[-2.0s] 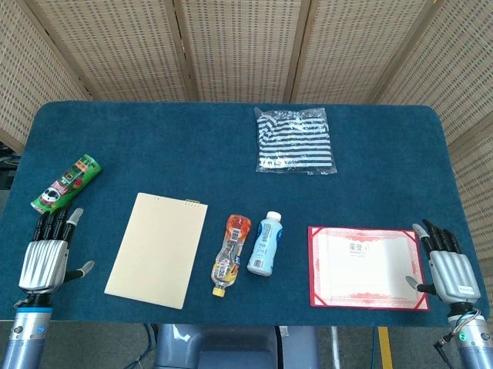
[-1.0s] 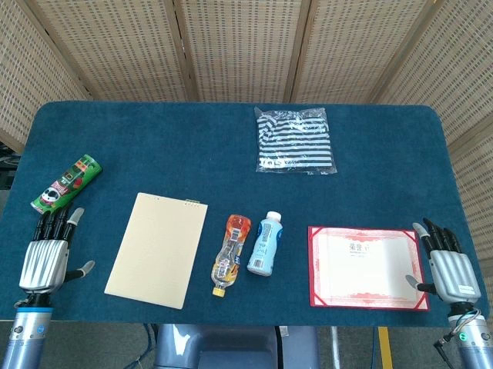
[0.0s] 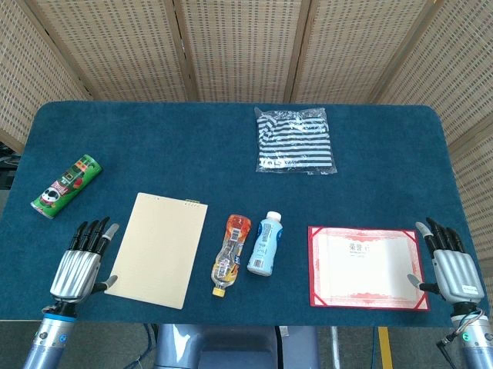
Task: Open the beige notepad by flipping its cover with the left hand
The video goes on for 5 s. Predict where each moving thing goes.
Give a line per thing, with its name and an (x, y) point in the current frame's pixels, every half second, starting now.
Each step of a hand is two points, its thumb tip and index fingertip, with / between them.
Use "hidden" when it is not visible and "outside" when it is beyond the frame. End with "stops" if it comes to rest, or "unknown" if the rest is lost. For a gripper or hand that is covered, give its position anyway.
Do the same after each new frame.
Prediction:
beige notepad: (158, 250) (158, 250) (158, 250) (158, 250) (158, 250) (158, 250) (158, 250) (159, 249) (159, 246) (160, 242) (161, 238)
left robot hand: (116, 277)/(117, 225) (136, 286)/(146, 244) (142, 296)/(156, 259) (139, 303)/(155, 267) (138, 305)/(155, 269) (140, 303)/(155, 267) (141, 301)/(156, 266) (143, 299)/(158, 265) (144, 296)/(158, 262) (144, 292)/(157, 258) (143, 286)/(155, 254)

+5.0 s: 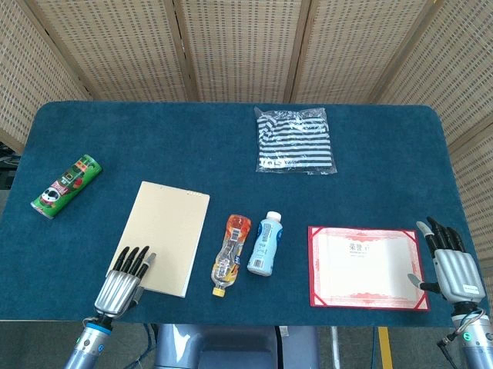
beige notepad: (161, 238) (163, 232) (163, 228) (162, 227) (161, 227) (160, 226) (157, 226) (154, 227) (151, 233) (146, 245) (139, 257)
left robot hand: (143, 286)/(155, 254) (145, 280)/(158, 249) (146, 273)/(159, 241) (144, 270)/(158, 237) (142, 265)/(155, 232) (140, 259)/(153, 225) (137, 246)/(149, 219) (135, 234)/(144, 220) (130, 238)/(141, 224) (127, 252)/(138, 240) (120, 266)/(131, 254)
right robot hand: (408, 274)/(418, 222) (409, 274)/(418, 222) (411, 272)/(421, 221) (410, 271)/(421, 219) (410, 268)/(422, 216) (410, 267)/(423, 215) (410, 266)/(423, 214) stops

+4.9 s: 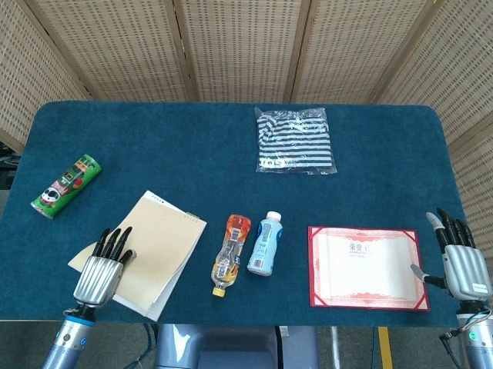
beige notepad: (142, 255) (129, 265) (121, 276) (115, 284) (120, 278) (124, 273) (128, 261) (131, 253) (136, 243) (140, 233) (141, 235)
left robot hand: (123, 264)/(134, 252) (109, 274)/(120, 262) (102, 290)/(112, 278) (95, 298)/(106, 286) (103, 259)/(114, 248) (114, 222)/(122, 210) (124, 197)/(132, 185) (132, 180)/(140, 169) (137, 166)/(144, 154) (140, 154)/(147, 142) (142, 158)/(148, 147)

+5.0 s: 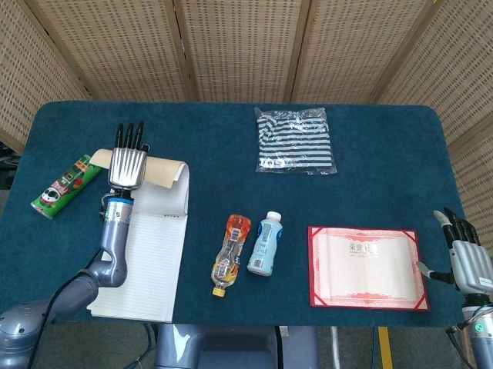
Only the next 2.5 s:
beige notepad: (141, 235) (142, 232) (146, 226) stops
left robot hand: (142, 158)/(148, 147) (138, 159)/(141, 139) (128, 156)/(128, 124) (120, 165)/(120, 122) (111, 212)/(109, 164) (98, 254)/(95, 206)

